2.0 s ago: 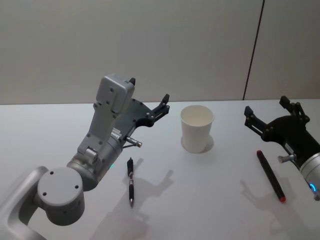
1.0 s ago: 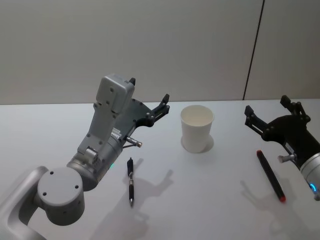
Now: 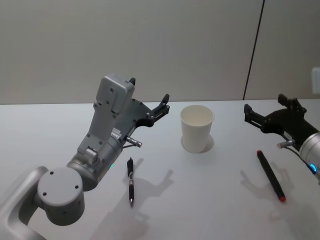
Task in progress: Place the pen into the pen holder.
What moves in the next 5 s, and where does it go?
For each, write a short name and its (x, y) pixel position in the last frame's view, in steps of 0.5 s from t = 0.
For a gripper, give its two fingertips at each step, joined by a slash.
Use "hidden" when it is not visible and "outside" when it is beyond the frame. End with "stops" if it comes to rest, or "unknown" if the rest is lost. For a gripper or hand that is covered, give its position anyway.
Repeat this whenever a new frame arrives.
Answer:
robot's right gripper: (245, 109)/(278, 98) (245, 118)/(276, 107) (245, 126)/(275, 115) (247, 134)/(276, 124) (248, 140)/(277, 131) (250, 148)/(279, 140) (250, 153)/(278, 147) (247, 154)/(275, 149) (245, 154)/(273, 150) (247, 156)/(270, 152) (253, 158)/(264, 156)

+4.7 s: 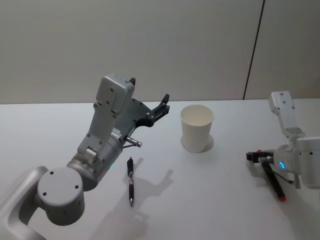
black marker with red ends: (271, 176) (269, 175) (269, 175) (267, 159) (265, 136) (260, 113) (250, 87) (233, 71) (217, 68) (208, 72) (204, 79)
robot's right gripper: (250, 156)/(267, 154) (256, 158)/(261, 157) (256, 157)/(261, 157) (255, 140)/(260, 139) (253, 114)/(258, 113) (249, 88)/(254, 87) (241, 62)/(247, 61) (225, 45)/(230, 44) (210, 44)/(215, 42) (200, 49)/(205, 47) (195, 56)/(200, 55)

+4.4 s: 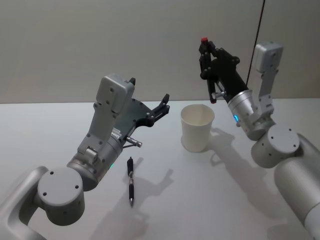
black marker with red ends: (209, 71) (205, 77) (201, 84) (198, 96) (195, 110) (193, 121) stops
robot's right gripper: (202, 48)/(207, 46) (195, 55)/(200, 53) (193, 62)/(198, 61) (192, 69)/(196, 68) (185, 74)/(200, 69) (181, 76)/(207, 67) (192, 71)/(219, 62) (212, 68)/(240, 60) (235, 70)/(263, 61) (252, 73)/(281, 64) (268, 79)/(298, 69)

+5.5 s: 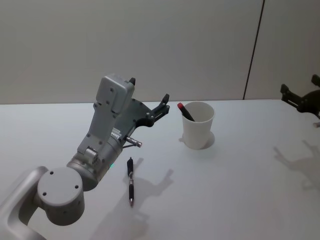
robot's left gripper: (133, 84)/(165, 101) (133, 84)/(165, 101) (131, 85)/(164, 101) (124, 93)/(157, 107) (120, 111)/(152, 122) (119, 129)/(150, 139) (121, 146)/(151, 155) (120, 163)/(150, 171) (118, 175)/(148, 184) (116, 183)/(145, 193) (115, 184)/(144, 195)
robot's right gripper: (282, 89)/(312, 79) (288, 94)/(319, 84) (290, 95)/outside stops

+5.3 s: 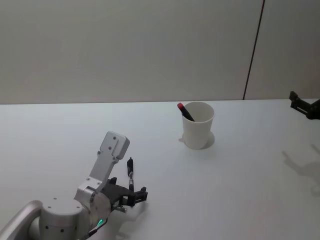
black and silver click pen: (131, 182) (131, 182) (132, 181) (136, 181) (132, 174) (126, 159) (125, 135) (138, 112) (156, 92) (182, 85) (208, 88)
robot's left gripper: (114, 185)/(142, 195) (114, 185)/(138, 193) (121, 192)/(132, 195) (126, 198)/(131, 199) (125, 196)/(129, 197) (116, 177)/(120, 178) (112, 153)/(116, 155) (120, 130)/(124, 132) (139, 112)/(143, 115) (163, 104)/(167, 108) (186, 106)/(189, 110)

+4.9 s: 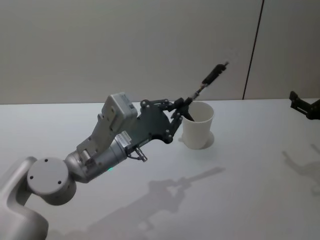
black and silver click pen: (203, 86) (226, 96) (237, 100) (243, 100) (246, 100) stops
robot's left gripper: (181, 105)/(185, 109) (202, 112)/(204, 117) (212, 113)/(214, 118) (217, 112)/(219, 117) (220, 112)/(222, 117) stops
robot's right gripper: (291, 96)/outside (291, 96)/outside (291, 96)/outside (291, 96)/outside (291, 96)/outside (290, 96)/outside (290, 97)/(319, 85) (293, 103)/outside (293, 112)/(316, 104) (288, 120)/(306, 114) (285, 121)/(300, 115)

